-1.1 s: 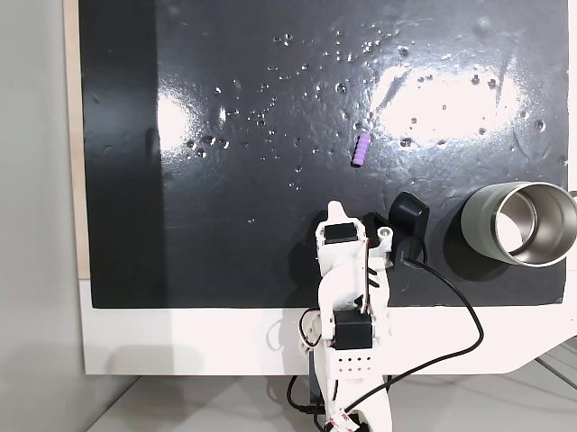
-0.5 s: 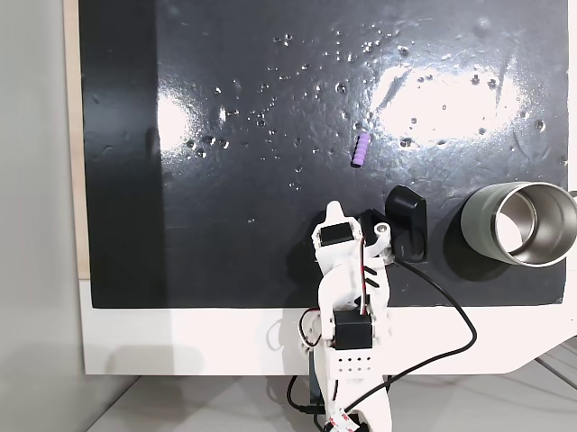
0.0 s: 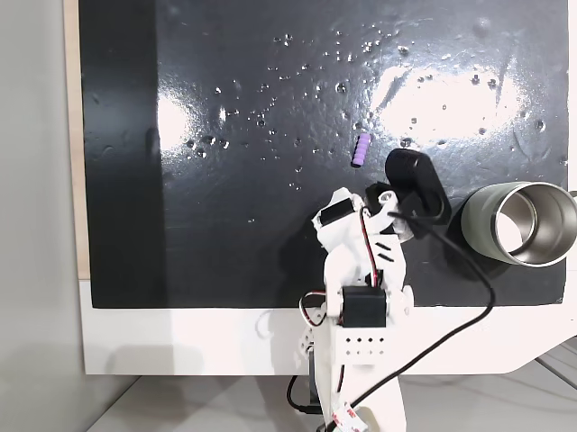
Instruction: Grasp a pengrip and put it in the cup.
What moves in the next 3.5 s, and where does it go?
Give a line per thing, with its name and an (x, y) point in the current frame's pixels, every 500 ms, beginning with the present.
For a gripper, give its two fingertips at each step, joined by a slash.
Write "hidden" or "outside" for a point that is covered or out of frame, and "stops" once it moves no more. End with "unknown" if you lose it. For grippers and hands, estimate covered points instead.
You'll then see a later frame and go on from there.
white robot gripper: (340, 192)/(345, 192) (343, 182)/(360, 179) (346, 165)/(367, 169) (349, 147)/(372, 159) (356, 150)/(369, 158) (388, 151)/(399, 158) (489, 176)/(499, 184) (520, 215)/(530, 224)

